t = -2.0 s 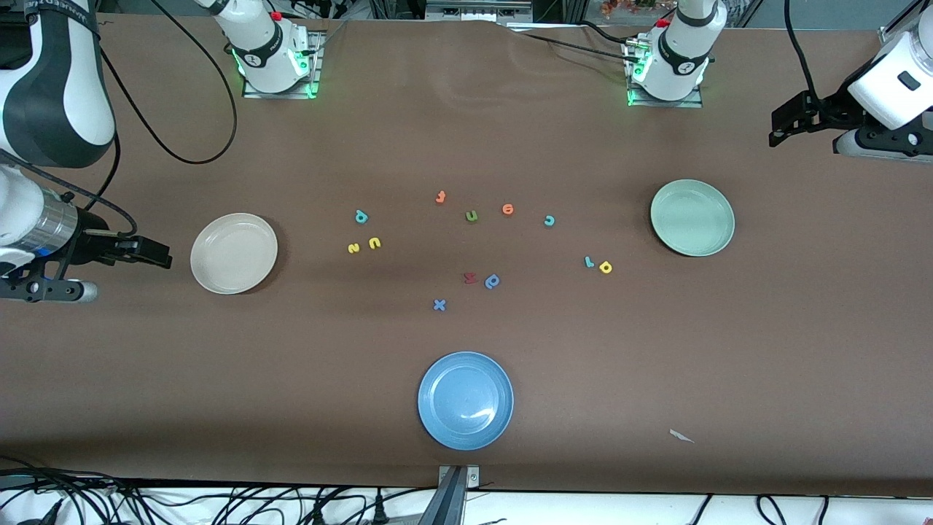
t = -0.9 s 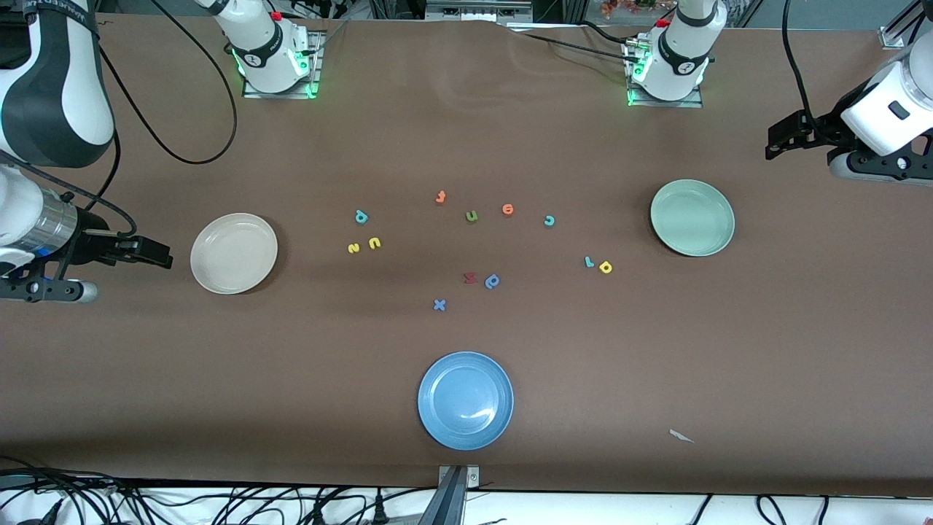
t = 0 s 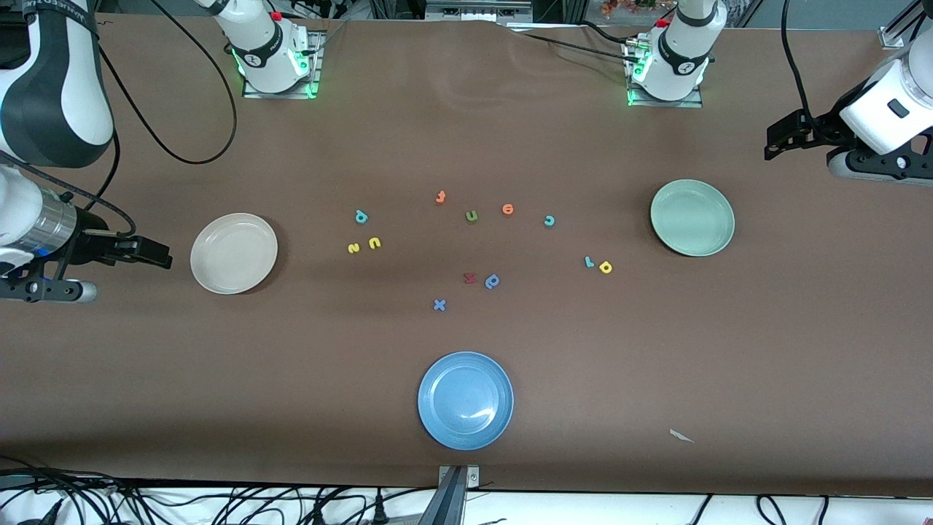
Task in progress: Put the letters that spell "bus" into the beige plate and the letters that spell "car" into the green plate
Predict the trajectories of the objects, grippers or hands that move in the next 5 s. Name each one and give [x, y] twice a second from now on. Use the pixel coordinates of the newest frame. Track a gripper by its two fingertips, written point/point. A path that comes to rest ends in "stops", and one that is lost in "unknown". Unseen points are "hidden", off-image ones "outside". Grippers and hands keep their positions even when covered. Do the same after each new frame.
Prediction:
robot's right gripper: [119, 262]/[169, 264] [119, 261]/[169, 263] [119, 260]/[169, 263] [120, 260]/[170, 263] [120, 260]/[171, 262] [120, 261]/[172, 263] [125, 261]/[178, 263] [126, 261]/[178, 263] [125, 261]/[177, 264] [123, 261]/[175, 264] [159, 258]/[209, 263]

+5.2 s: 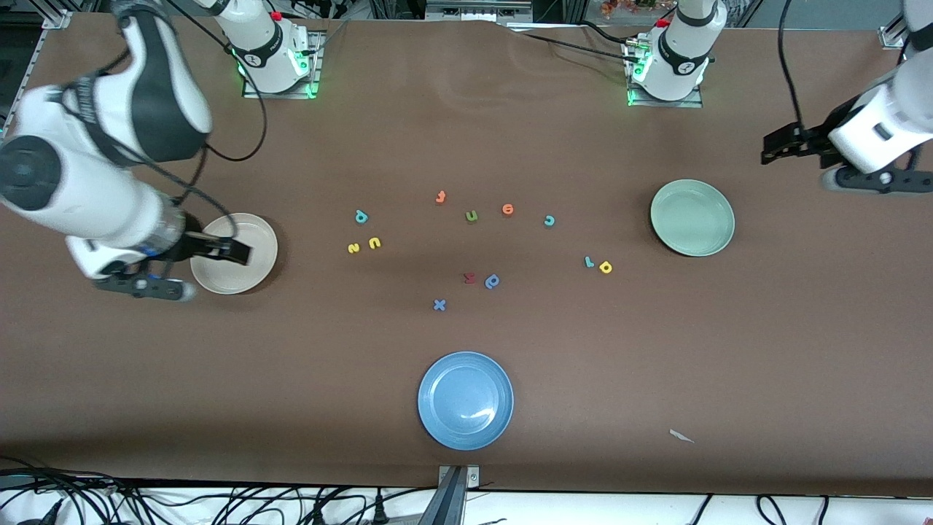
robot's left gripper: [760, 160]/[812, 163] [687, 187]/[732, 193] [629, 199]/[671, 201] [573, 209]/[612, 208] [546, 212]/[582, 214] [540, 210]/[574, 212] [542, 209]/[567, 211] [538, 208]/[564, 210] [544, 214]/[560, 216] stops
robot's right gripper: [200, 253]/[248, 260] [301, 243]/[342, 253] [323, 221]/[359, 230] [342, 217]/[370, 223] [348, 218]/[372, 222] [351, 217]/[374, 221] [355, 218]/[370, 220] [357, 218]/[368, 220] [347, 216]/[358, 218] [278, 238]/[291, 239] [222, 253]/[234, 253]

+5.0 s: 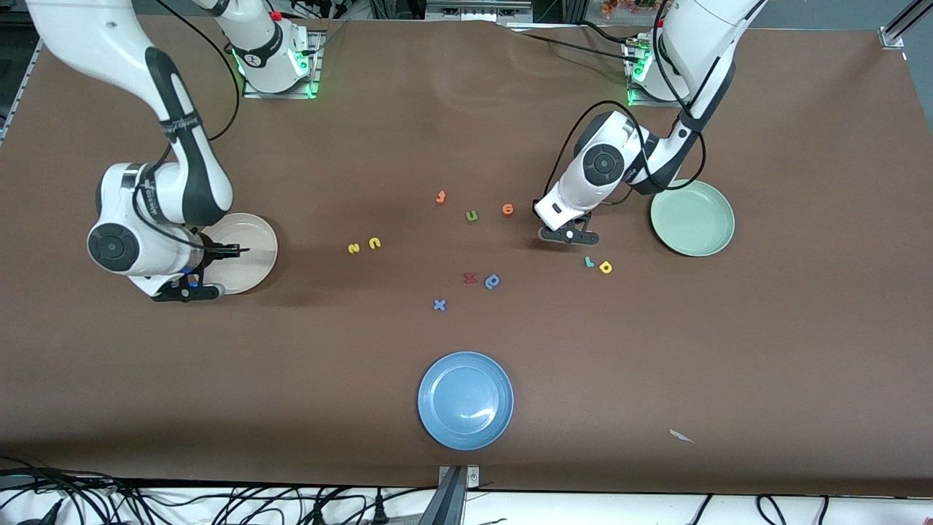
robot's left gripper: [549, 217]/[558, 218] [561, 222]/[570, 223] [633, 224]/[643, 226] [701, 231]/[712, 235] [691, 220]/[710, 227] [677, 220]/[699, 227] [613, 230]/[634, 235] [601, 247]/[622, 253] stops
robot's right gripper: [221, 254]/[233, 253] [213, 257]/[227, 256] [230, 264]/[270, 265] [302, 248]/[340, 256] [337, 241]/[372, 248] [341, 242]/[368, 247] [344, 242]/[366, 247] [346, 243]/[365, 247] [344, 245]/[363, 249] [349, 247]/[359, 249] [331, 253]/[342, 255]

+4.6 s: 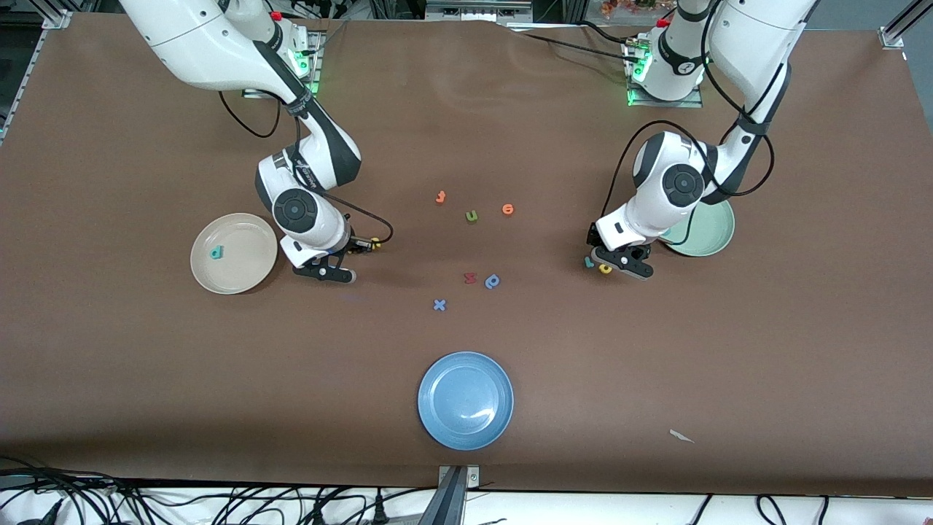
robot's left gripper: [595, 248]/[614, 256] [597, 250]/[617, 258] [598, 250]/[617, 259] [597, 257]/[618, 268] [604, 260]/[621, 269] [603, 261]/[616, 268] [603, 262]/[613, 268] [618, 268]/[629, 273] [687, 247]/[698, 254] [687, 210]/[696, 217] [684, 207]/[706, 221]
robot's right gripper: [349, 247]/[359, 249] [319, 254]/[330, 256] [252, 260]/[263, 261] [231, 253]/[254, 255] [267, 255]/[307, 262] [338, 237]/[373, 252] [359, 233]/[387, 251] [366, 236]/[388, 250] [369, 239]/[386, 249] [371, 240]/[381, 247] [321, 250]/[333, 255]

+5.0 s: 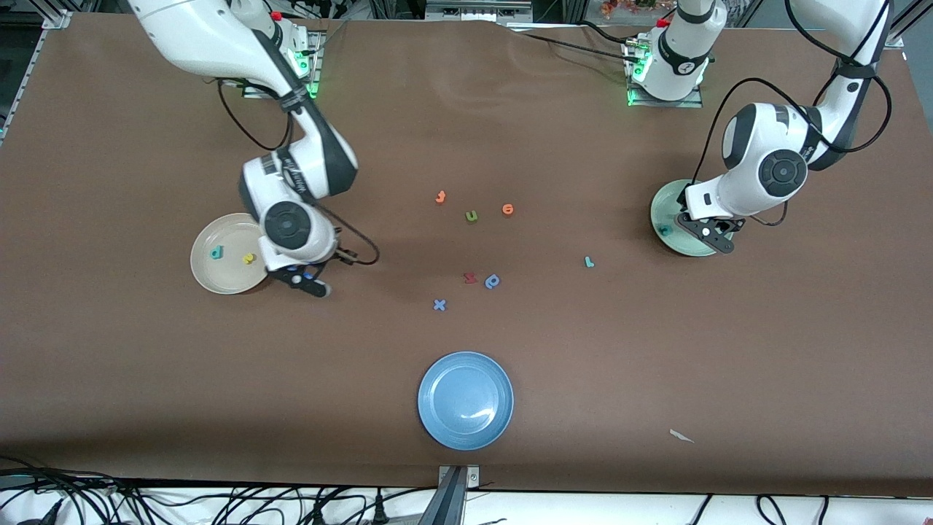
robot's left gripper: [684, 207]/[706, 221] [639, 217]/[661, 227] [603, 238]/[624, 246] [589, 250]/[608, 257] [575, 250]/[594, 256] [578, 252]/[595, 258] [585, 256]/[594, 260] [589, 259]/[593, 260] [629, 253]/[633, 255] [700, 236]/[704, 238] [699, 215]/[702, 217]
robot's right gripper: [327, 248]/[339, 254] [243, 256]/[256, 259] [221, 236]/[236, 238] [189, 240]/[231, 246] [135, 240]/[186, 247] [120, 241]/[174, 243] [123, 241]/[177, 244] [122, 244]/[174, 245] [105, 247]/[159, 248] stops

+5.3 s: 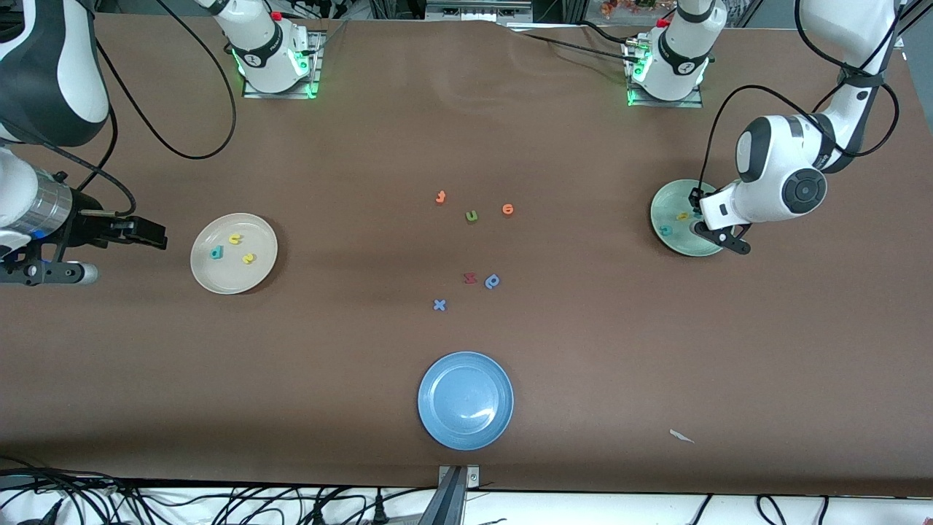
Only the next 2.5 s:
robot's left gripper: [696, 206]/[700, 208] [680, 204]/[690, 208] [669, 201]/[702, 214] [702, 219]/[745, 237] [738, 174]/[794, 189] [782, 146]/[842, 157]

